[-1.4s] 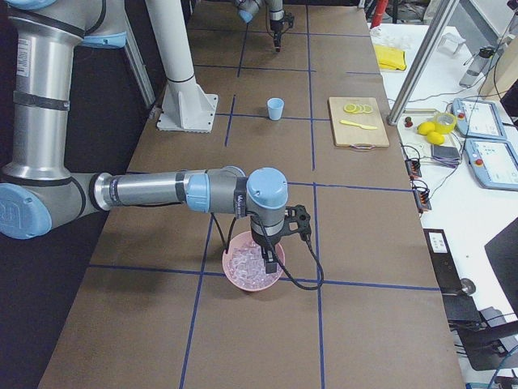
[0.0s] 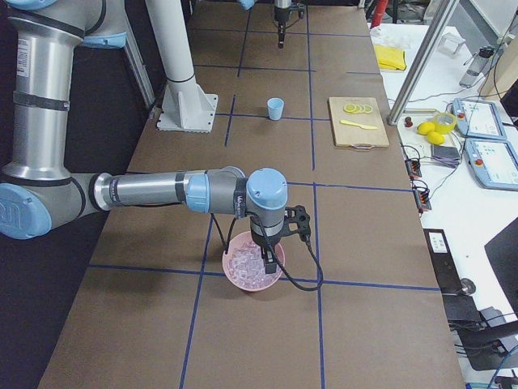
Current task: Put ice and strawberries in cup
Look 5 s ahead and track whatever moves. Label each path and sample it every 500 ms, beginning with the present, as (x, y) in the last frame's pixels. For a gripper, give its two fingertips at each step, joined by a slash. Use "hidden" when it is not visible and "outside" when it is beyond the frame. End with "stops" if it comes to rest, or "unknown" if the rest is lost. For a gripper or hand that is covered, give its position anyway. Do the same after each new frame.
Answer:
red strawberry: (281, 46) (280, 70) (279, 81) (279, 91) hidden hidden hidden hidden hidden hidden hidden
robot's left gripper: (282, 44)/(282, 47) (279, 66)/(280, 69) (276, 89)/(277, 93) (275, 92)/(277, 99) (276, 85)/(277, 96) (288, 52)/(285, 62) (303, 11)/(297, 18) outside outside outside outside

